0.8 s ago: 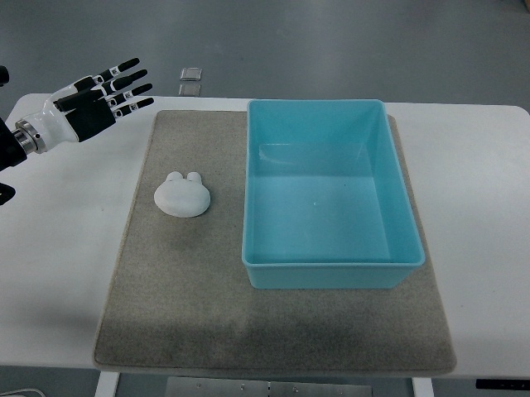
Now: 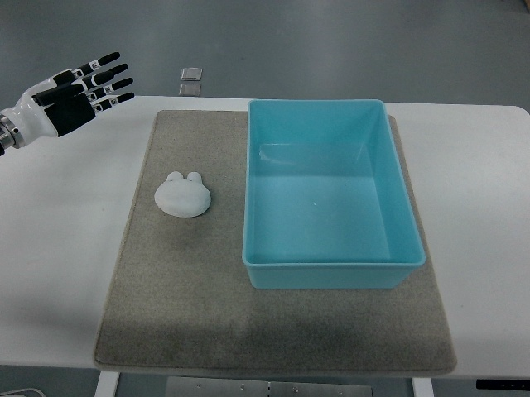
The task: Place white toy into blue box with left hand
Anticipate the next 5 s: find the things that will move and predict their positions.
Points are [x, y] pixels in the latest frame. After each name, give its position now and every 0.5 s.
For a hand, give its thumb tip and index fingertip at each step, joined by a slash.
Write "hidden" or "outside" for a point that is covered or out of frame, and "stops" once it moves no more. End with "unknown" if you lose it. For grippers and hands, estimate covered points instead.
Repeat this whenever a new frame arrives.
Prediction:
white plush bunny toy: [182, 196] [182, 196] [182, 196] [182, 196] [182, 196] [182, 196] [181, 195] [179, 188] [173, 160] [161, 99] [223, 119]
black and white robot hand: [113, 74]/[119, 55] [126, 116]/[143, 76] [140, 158]/[167, 96] [152, 196]/[189, 128] [164, 218]/[204, 161] [174, 220]/[210, 173] [177, 218]/[207, 185] [179, 203]/[200, 179] [175, 172]/[190, 148] [164, 112]/[179, 85] [224, 133]/[244, 107]

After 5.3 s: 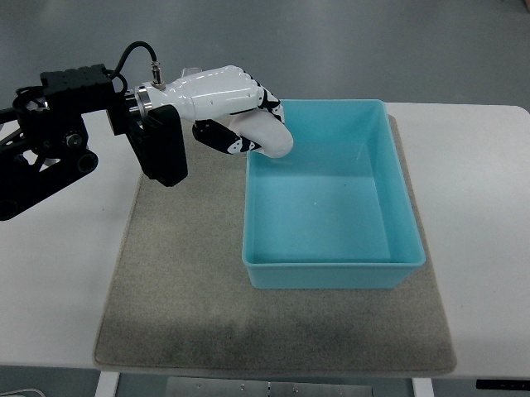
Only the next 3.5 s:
white plush bunny toy: [261, 132] [293, 165] [308, 170] [299, 186] [291, 204] stops
black and white robot hand: [260, 147]/[283, 122] [292, 179]/[315, 155] [295, 191]/[343, 149] [252, 142]/[281, 84] [208, 93]/[219, 19] [143, 88]/[153, 47] [112, 77]/[122, 52] [107, 76]/[119, 54]

